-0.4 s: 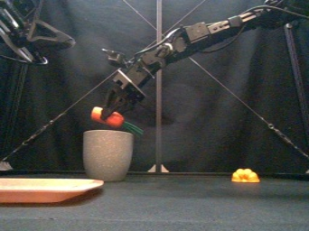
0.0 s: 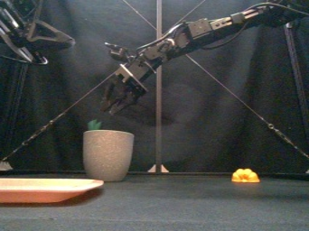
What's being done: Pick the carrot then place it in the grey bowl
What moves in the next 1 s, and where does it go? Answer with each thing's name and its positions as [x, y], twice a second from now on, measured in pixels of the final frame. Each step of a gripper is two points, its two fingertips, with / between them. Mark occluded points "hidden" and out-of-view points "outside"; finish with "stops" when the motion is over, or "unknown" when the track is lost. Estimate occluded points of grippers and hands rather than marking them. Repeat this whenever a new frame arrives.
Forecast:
right gripper: [102, 111]/[112, 115] [138, 65]/[143, 71] [194, 29]/[191, 44]

